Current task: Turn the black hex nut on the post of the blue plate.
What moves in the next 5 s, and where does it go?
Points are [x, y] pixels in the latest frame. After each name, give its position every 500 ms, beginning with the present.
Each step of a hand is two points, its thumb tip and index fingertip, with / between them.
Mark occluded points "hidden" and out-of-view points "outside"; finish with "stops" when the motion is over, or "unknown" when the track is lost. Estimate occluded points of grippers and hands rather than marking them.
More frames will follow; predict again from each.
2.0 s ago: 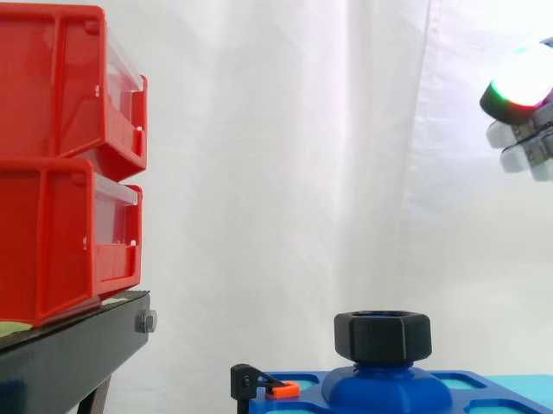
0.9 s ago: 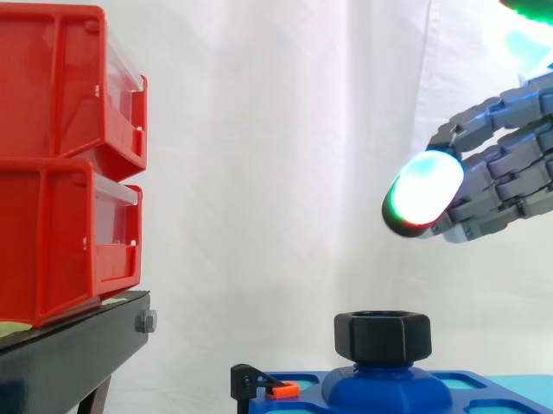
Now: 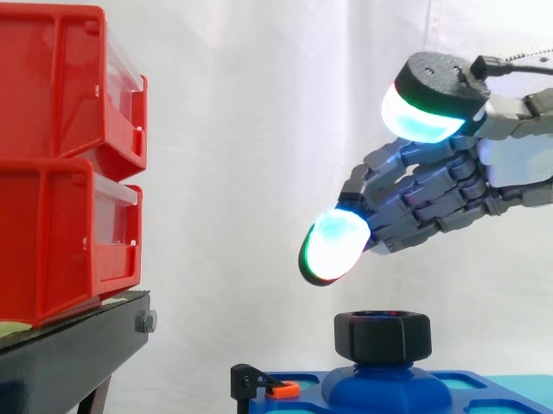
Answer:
five-fingered robot hand: [394, 121]/[317, 276] [374, 119]/[297, 271] [375, 168]/[302, 307] [363, 224]/[289, 349] [359, 209]/[289, 341] [377, 231]/[299, 348] [405, 226]/[335, 331] [395, 168]/[341, 285] [369, 141]/[306, 267] [371, 184]/[305, 312] [377, 223]/[305, 347]

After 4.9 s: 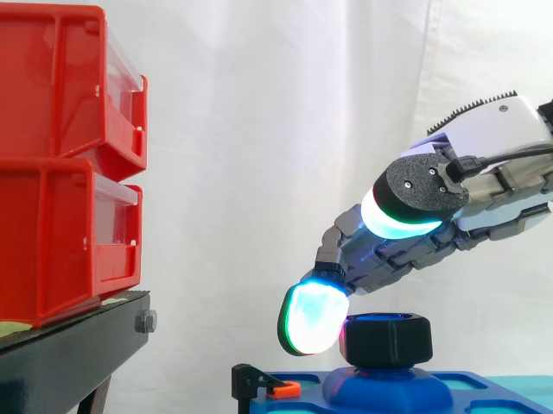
five-fingered robot hand: [372, 219]/[304, 348] [397, 236]/[308, 342] [397, 204]/[346, 320] [364, 184]/[299, 315] [363, 195]/[293, 335] [372, 201]/[303, 338] [373, 189]/[304, 319] [374, 177]/[305, 301] [387, 193]/[308, 305] [406, 227]/[311, 324] [425, 261]/[314, 342]

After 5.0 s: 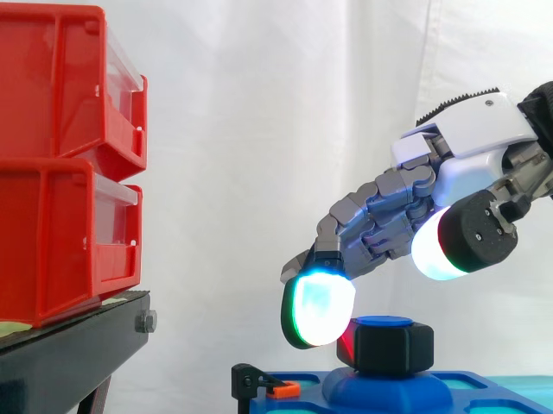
five-fingered robot hand: [425, 261]/[314, 342] [431, 261]/[329, 333] [424, 240]/[327, 311] [408, 217]/[309, 297] [405, 235]/[303, 322] [410, 248]/[311, 340] [416, 254]/[320, 339] [413, 236]/[319, 317] [406, 213]/[308, 293] [421, 260]/[294, 310] [422, 301]/[293, 333]

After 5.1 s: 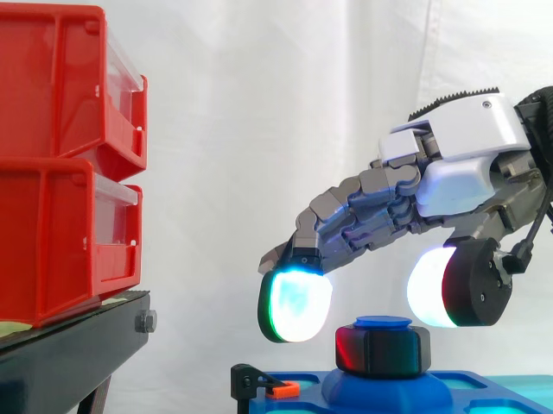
five-fingered robot hand: [421, 309]/[293, 338] [420, 307]/[298, 343] [419, 305]/[303, 348] [423, 304]/[312, 347] [415, 286]/[304, 326] [410, 295]/[280, 307] [420, 351]/[289, 344] [431, 382]/[301, 366] [432, 388]/[307, 369] [429, 386]/[308, 368] [428, 385]/[308, 367]

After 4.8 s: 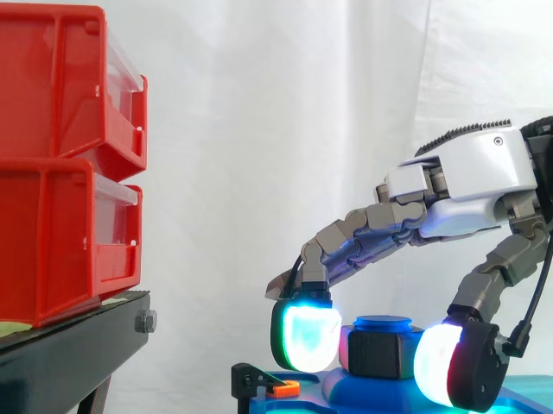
five-fingered robot hand: [428, 385]/[308, 367] [428, 385]/[308, 367] [428, 385]/[308, 367] [428, 385]/[308, 367] [428, 371]/[310, 367] [434, 365]/[311, 368] [434, 360]/[311, 367] [400, 272]/[288, 303] [437, 145]/[329, 219] [515, 80]/[415, 181] [551, 80]/[476, 190]

